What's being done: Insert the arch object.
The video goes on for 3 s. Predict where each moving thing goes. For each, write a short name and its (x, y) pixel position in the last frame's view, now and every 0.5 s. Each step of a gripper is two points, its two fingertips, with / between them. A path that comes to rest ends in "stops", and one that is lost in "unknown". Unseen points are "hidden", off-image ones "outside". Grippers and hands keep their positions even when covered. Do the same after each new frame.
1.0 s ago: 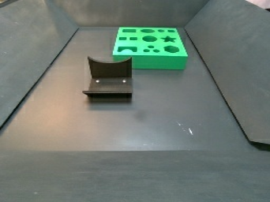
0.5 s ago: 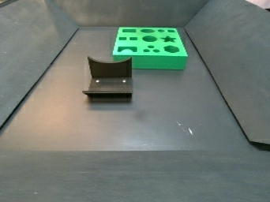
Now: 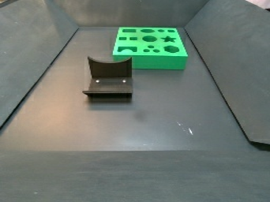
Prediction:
green arch peg: hidden (140, 3) (138, 14) (136, 23) (133, 27) (129, 31) (127, 34)
robot gripper: outside (143, 2)/(130, 0) (139, 15)/(127, 12) (133, 26)/(124, 22) (128, 30)/(123, 25) (124, 34)/(122, 28) (120, 36)/(121, 30)

